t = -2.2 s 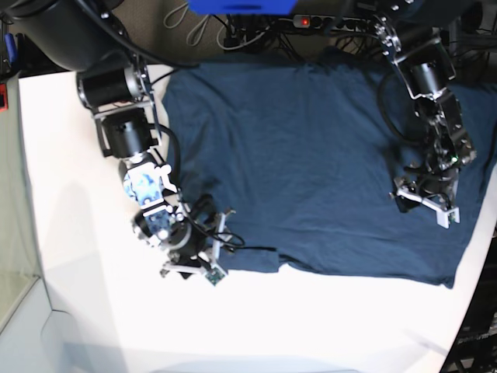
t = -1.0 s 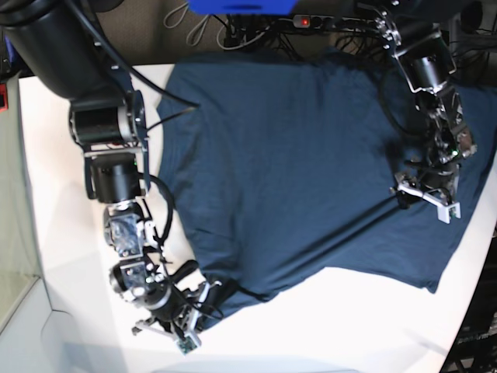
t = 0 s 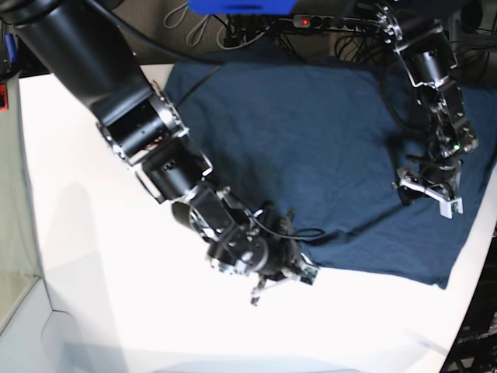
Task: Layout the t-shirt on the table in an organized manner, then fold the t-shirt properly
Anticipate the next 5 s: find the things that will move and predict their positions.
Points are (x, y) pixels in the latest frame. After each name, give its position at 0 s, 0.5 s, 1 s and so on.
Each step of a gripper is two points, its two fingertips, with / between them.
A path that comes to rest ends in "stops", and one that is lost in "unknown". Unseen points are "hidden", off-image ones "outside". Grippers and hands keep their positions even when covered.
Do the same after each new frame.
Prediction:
dark blue t-shirt: (329, 162) (322, 168) (322, 169) (326, 168) (326, 168) (322, 168) (305, 169) (303, 170) (303, 171) (291, 174) (272, 178)
robot's left gripper: (421, 190)/(402, 197) (421, 190)/(403, 196) (430, 186)/(412, 192) (432, 185)/(413, 191) (436, 182)/(418, 187) (440, 185)/(420, 191) (446, 174)/(425, 180) (468, 168)/(448, 175) (478, 167)/(458, 174) (464, 166)/(444, 174) (448, 195)/(428, 204)
robot's right gripper: (304, 268)/(303, 269) (249, 319)/(248, 320) (268, 315)/(267, 316) (288, 291)/(269, 310) (227, 278)/(226, 278) (208, 256)/(207, 256) (149, 285)/(148, 285) (192, 256)/(191, 256) (219, 206)/(218, 206) (153, 250)/(152, 250) (148, 308)/(147, 308)

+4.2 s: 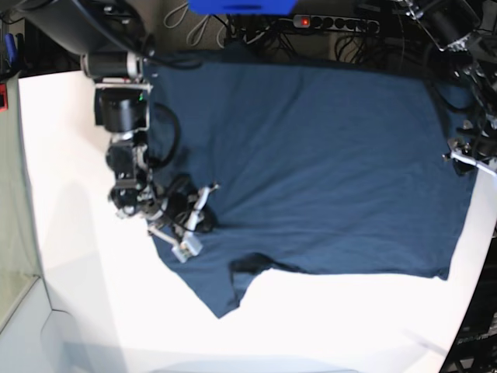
dark blue t-shirt: (303, 171) (284, 175) (265, 180) (245, 184) (258, 185) (258, 186) (257, 189) (254, 191) stops
robot's left gripper: (477, 166)/(458, 173) (453, 174)/(434, 183) (435, 192)/(416, 202) (411, 176)/(393, 184) (423, 198)/(407, 208) (426, 177)/(407, 185) (427, 156)/(408, 163) (428, 163)/(410, 171) (462, 148)/(443, 155) (466, 101)/(438, 106) (438, 103)/(417, 102)
robot's right gripper: (206, 221)/(206, 221) (150, 261)/(149, 261) (153, 288)/(152, 289) (147, 265)/(147, 266) (140, 225)/(140, 225) (145, 231)/(144, 231) (126, 262)/(125, 262) (112, 274)/(112, 274) (91, 202)/(79, 206) (119, 135)/(92, 145) (105, 126)/(77, 136)

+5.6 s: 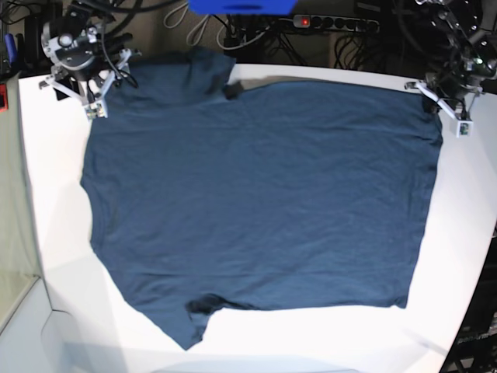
dark blue t-shirt: (253, 191) (253, 191) (253, 191) (253, 191) (253, 194) (253, 211) (251, 223) (251, 231) stops
robot's left gripper: (427, 109)/(425, 109) (426, 112)/(424, 112) (426, 112)/(425, 112) (427, 112)/(426, 111) (436, 126)/(435, 126) (443, 164)/(442, 164) (436, 196)/(435, 196) (422, 205)/(420, 205) (414, 216)/(412, 216) (431, 212)/(413, 213) (455, 172)/(438, 176)
robot's right gripper: (115, 87)/(86, 96) (143, 82)/(115, 94) (154, 74)/(126, 85) (149, 88)/(146, 89) (136, 106)/(134, 107) (133, 139)/(131, 140) (135, 173)/(133, 174) (139, 196)/(137, 196) (142, 208)/(141, 209) (145, 208)/(143, 208) (137, 203)/(112, 212)

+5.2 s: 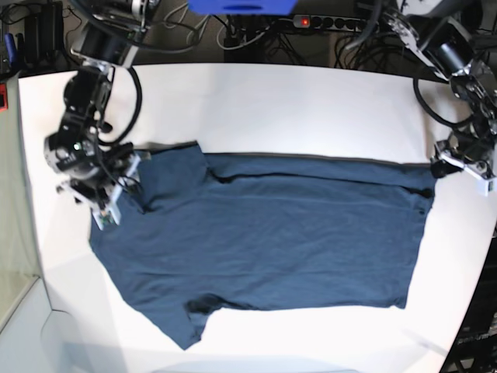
robot's left gripper: (451, 170)/(434, 175) (443, 177)/(426, 181) (434, 177)/(417, 180) (429, 179)/(422, 181) (427, 179)/(426, 179) (443, 180)/(443, 180) (443, 181)/(443, 181) (443, 181)/(443, 181) (444, 180)/(443, 180) (451, 182)/(450, 182) (452, 205)/(451, 205)
robot's right gripper: (130, 188)/(106, 195) (104, 168)/(80, 174) (90, 163)/(66, 168) (86, 162)/(62, 167) (87, 161)/(63, 166) (93, 162)/(69, 166) (114, 161)/(85, 169) (105, 165)/(96, 168) (97, 160)/(95, 160) (91, 168)/(89, 169) (109, 212)/(107, 212)

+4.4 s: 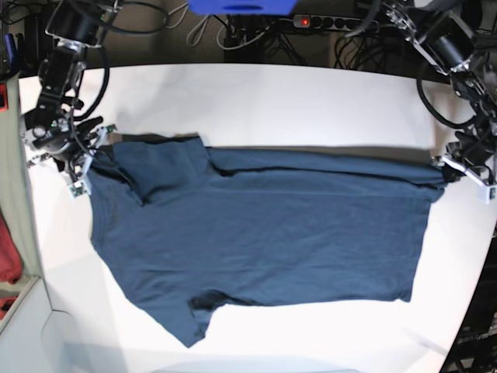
dark blue t-shirt: (253, 228) (256, 234) (259, 239) (259, 242) (255, 237) (253, 235) (253, 235) (253, 233) (253, 231) (253, 229) (246, 227)
robot's left gripper: (449, 182)/(448, 182) (456, 202)/(456, 202) (428, 210)/(428, 210) (441, 227)/(441, 227) (435, 191)/(435, 191) (435, 188)/(435, 188) (435, 188)/(435, 188) (435, 188)/(435, 188) (443, 178)/(443, 178) (446, 230)/(446, 230) (453, 200)/(452, 200)
robot's right gripper: (88, 164)/(86, 164) (108, 206)/(106, 207) (110, 222)/(109, 223) (106, 222)/(105, 223) (99, 174)/(97, 175) (96, 166)/(95, 167) (89, 166)/(69, 180) (114, 147)/(94, 161) (100, 153)/(98, 155) (88, 222)/(86, 225) (84, 192)/(82, 194)

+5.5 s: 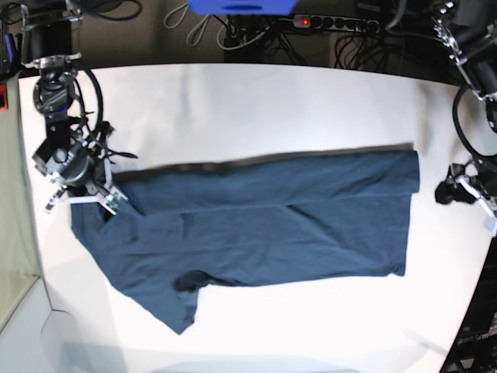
dark blue t-shirt: (245, 226) (245, 226) (244, 226) (243, 227) (241, 215) (244, 192) (246, 178) (249, 172) (252, 166) stops
robot's left gripper: (461, 203)/(439, 202) (424, 191)/(404, 194) (407, 188)/(405, 188) (414, 193)/(413, 193) (419, 166)/(418, 166) (439, 141)/(438, 142) (437, 115)/(436, 115) (435, 96)/(434, 96) (442, 95)/(428, 96) (475, 91)/(460, 96) outside/(485, 137)
robot's right gripper: (94, 182)/(92, 184) (98, 177)/(96, 179) (98, 173)/(96, 175) (98, 172)/(96, 174) (92, 135)/(89, 137) (87, 109)/(85, 110) (91, 96)/(89, 98) (92, 92)/(90, 93) (99, 84)/(85, 93) (86, 88)/(71, 98) (58, 137)/(41, 144)

